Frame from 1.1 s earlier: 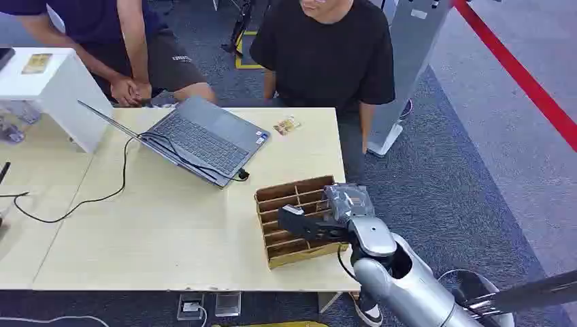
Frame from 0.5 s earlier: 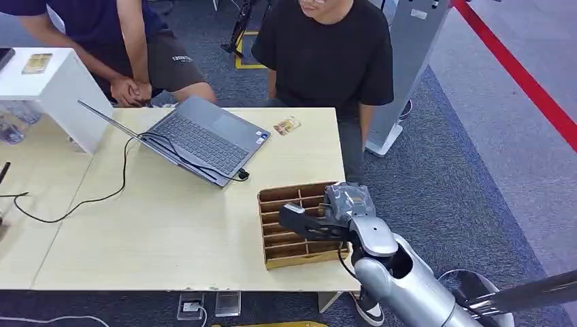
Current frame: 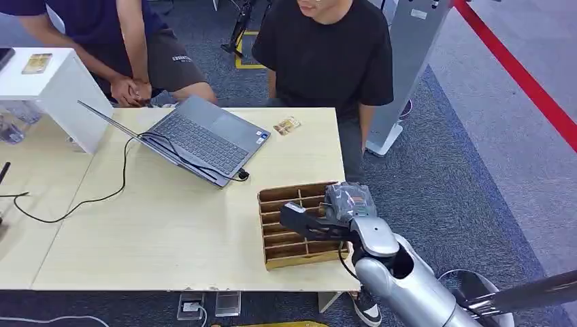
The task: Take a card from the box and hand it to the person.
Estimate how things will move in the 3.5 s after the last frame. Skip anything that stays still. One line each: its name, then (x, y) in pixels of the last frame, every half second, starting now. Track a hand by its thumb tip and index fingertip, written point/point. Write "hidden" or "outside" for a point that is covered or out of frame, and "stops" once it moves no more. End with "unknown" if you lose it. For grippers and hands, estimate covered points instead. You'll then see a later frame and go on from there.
small gold card: (326, 210) (327, 207) (326, 196) (321, 180) (308, 158) (298, 130) (303, 126) (305, 128)
robot hand: (329, 214)/(327, 204) (330, 211)/(328, 201) (329, 200)/(328, 189) (327, 185)/(324, 174) (313, 163)/(311, 152) (302, 135)/(299, 125) (307, 131)/(303, 120) (308, 134)/(304, 122)
left hand of person in black: outside outside outside outside outside outside (239, 103)/(233, 105) (240, 114)/(234, 117)
right hand of person in black: outside outside outside outside outside (337, 120)/(336, 132) (314, 128)/(308, 140) (311, 126)/(307, 136)

